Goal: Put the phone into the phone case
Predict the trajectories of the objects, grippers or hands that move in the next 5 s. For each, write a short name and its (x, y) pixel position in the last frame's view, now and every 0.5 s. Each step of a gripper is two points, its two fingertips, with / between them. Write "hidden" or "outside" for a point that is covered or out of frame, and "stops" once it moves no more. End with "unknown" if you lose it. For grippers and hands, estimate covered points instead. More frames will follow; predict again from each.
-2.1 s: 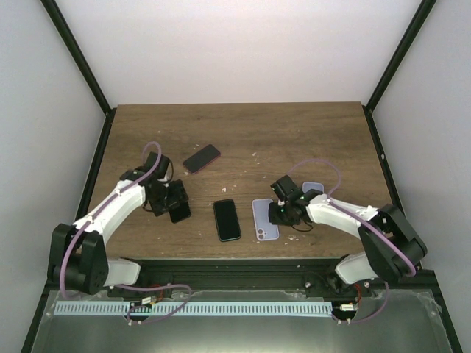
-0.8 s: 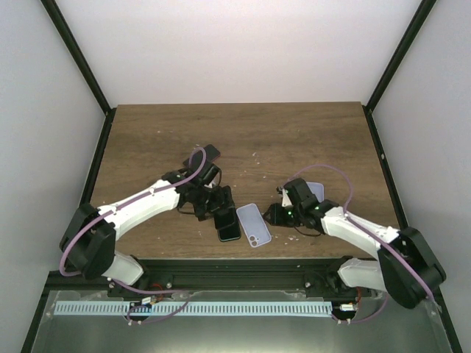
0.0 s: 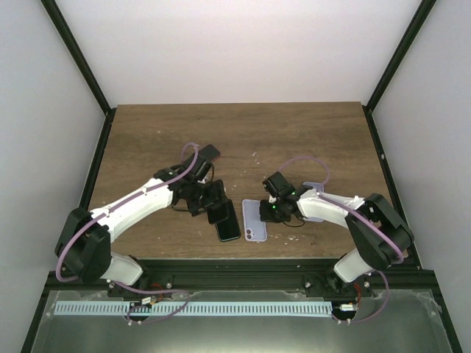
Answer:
black phone: (216, 203) (224, 209) (243, 210) (251, 216) (253, 220) (255, 223) stops
robot's left gripper: (208, 209)/(226, 200) (216, 214)/(235, 207) (234, 215)/(253, 210) (241, 222)/(261, 219) (242, 226)/(262, 224) (242, 225)/(265, 223) (242, 222)/(262, 221) (230, 231)/(243, 231) (236, 236)/(244, 236) (241, 238)/(246, 238) (244, 236)/(247, 236)
robot's right gripper: (263, 217)/(264, 217) (262, 219)/(269, 221) (275, 209)/(290, 214) (280, 211)/(294, 216) (279, 211)/(294, 216) (279, 212)/(292, 216) (274, 211)/(287, 216) (266, 217)/(276, 221) (265, 220)/(271, 222) (263, 223)/(269, 225) (262, 224)/(267, 226)

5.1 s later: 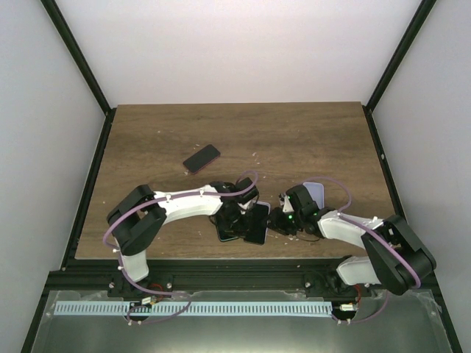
robot's left gripper: (244, 236)/(247, 236) (244, 227)/(250, 227) (243, 241)/(245, 241) (251, 251)/(251, 251) (257, 246)/(257, 246) (258, 243)/(258, 243) (259, 239)/(259, 239) (263, 233)/(263, 233) (237, 224)/(243, 225) (243, 230)/(245, 230) (247, 230)/(247, 230)
robot's right gripper: (262, 224)/(267, 226) (263, 223)/(270, 226) (265, 196)/(270, 197) (263, 190)/(264, 190) (263, 193)/(263, 193) (263, 197)/(263, 197) (263, 197)/(263, 197) (264, 196)/(266, 196) (267, 194)/(274, 195) (267, 214)/(274, 217) (265, 217)/(269, 219)

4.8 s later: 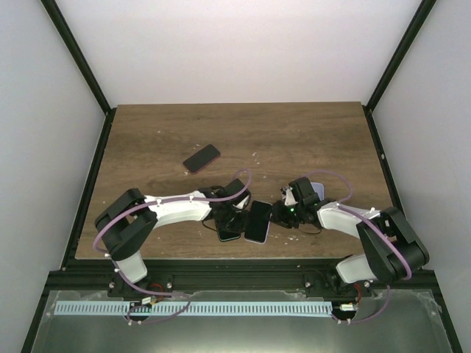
robot's left gripper: (246, 230)/(247, 230) (247, 230)/(247, 230) (252, 228)/(253, 228) (251, 225)/(253, 225) (251, 229)/(252, 229) (251, 229)/(253, 228) (253, 235)/(256, 234) (254, 243)/(256, 243) (249, 215)/(253, 214) stops
robot's right gripper: (264, 217)/(270, 220) (265, 217)/(268, 219) (265, 209)/(272, 211) (266, 225)/(266, 226) (258, 231)/(258, 232) (265, 231)/(265, 231) (264, 235)/(264, 235) (266, 231)/(266, 231) (270, 215)/(281, 219) (264, 219)/(274, 222) (260, 218)/(270, 222)

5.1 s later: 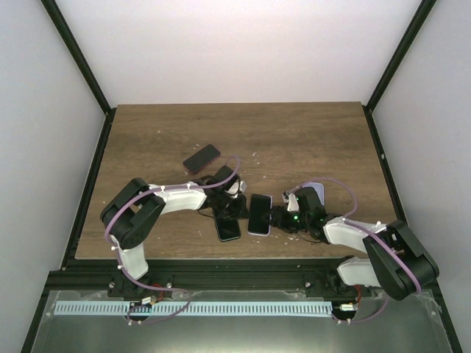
black phone: (260, 214) (257, 213) (255, 211) (255, 208) (254, 204) (237, 187) (223, 184) stops
lavender phone case: (260, 215) (257, 213) (255, 211) (255, 208) (254, 205) (237, 188) (223, 184) stops
robot's left gripper: (249, 217)/(250, 217) (244, 217)/(246, 216) (244, 217)/(246, 216) (244, 215)/(247, 214) (219, 187)/(228, 182) (212, 188)/(219, 184) (216, 191)/(219, 188) (216, 187)/(217, 185) (218, 186)/(218, 185) (217, 188)/(218, 184) (214, 192)/(215, 190)
robot's right gripper: (261, 218)/(270, 222) (258, 211)/(264, 217) (257, 215)/(262, 220) (260, 217)/(261, 219) (259, 212)/(260, 213) (243, 191)/(243, 191) (231, 193)/(231, 193) (230, 193)/(230, 194) (227, 202)/(227, 203) stops

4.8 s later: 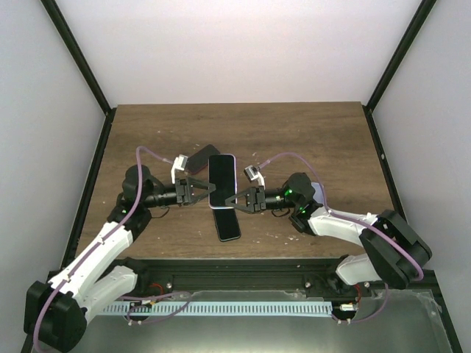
black phone: (222, 181) (223, 186) (223, 191) (223, 196) (223, 199) (225, 200) (226, 200) (225, 203) (224, 208) (225, 205) (229, 198)
lavender phone case: (222, 182) (223, 187) (223, 191) (223, 196) (223, 199) (225, 200) (226, 200) (225, 203) (224, 208) (225, 205) (229, 198)
robot's left gripper: (214, 190)/(216, 188) (215, 195)/(215, 194) (215, 201)/(215, 200) (213, 197)/(215, 196) (215, 187)/(217, 184) (220, 182)/(220, 182) (220, 184)/(221, 182) (220, 184)/(220, 184) (219, 191)/(220, 191) (219, 191)/(220, 191) (216, 197)/(219, 196)
robot's right gripper: (226, 201)/(226, 202) (226, 200)/(226, 201) (225, 194)/(225, 195) (224, 201)/(225, 201) (225, 206)/(225, 206) (226, 205)/(226, 205) (227, 204)/(227, 204) (228, 203)/(229, 202) (231, 187)/(233, 187) (233, 186)/(234, 186) (240, 179)/(240, 179)

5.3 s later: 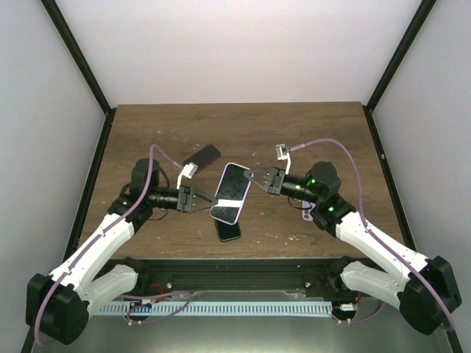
black phone: (231, 193) (232, 193) (233, 186) (232, 186) (233, 189) (240, 194) (248, 204) (253, 207) stops
lavender phone case: (231, 193) (232, 193) (233, 186) (232, 186) (233, 189) (240, 195) (248, 205) (253, 207) stops
robot's left gripper: (216, 204)/(217, 203) (216, 204)/(217, 204) (218, 197)/(219, 197) (216, 197)/(219, 195) (214, 203)/(217, 202) (200, 200)/(216, 198) (202, 213)/(212, 209) (213, 219)/(220, 215) (218, 210)/(228, 204) (197, 168)/(218, 161) (178, 155)/(199, 148)
robot's right gripper: (245, 172)/(246, 172) (245, 173)/(246, 174) (238, 184)/(239, 185) (237, 182)/(238, 183) (236, 186)/(237, 187) (244, 190)/(245, 190) (250, 201)/(252, 202) (254, 199)/(264, 200) (270, 189)/(284, 191) (291, 188)/(305, 190) (295, 191)/(310, 194)

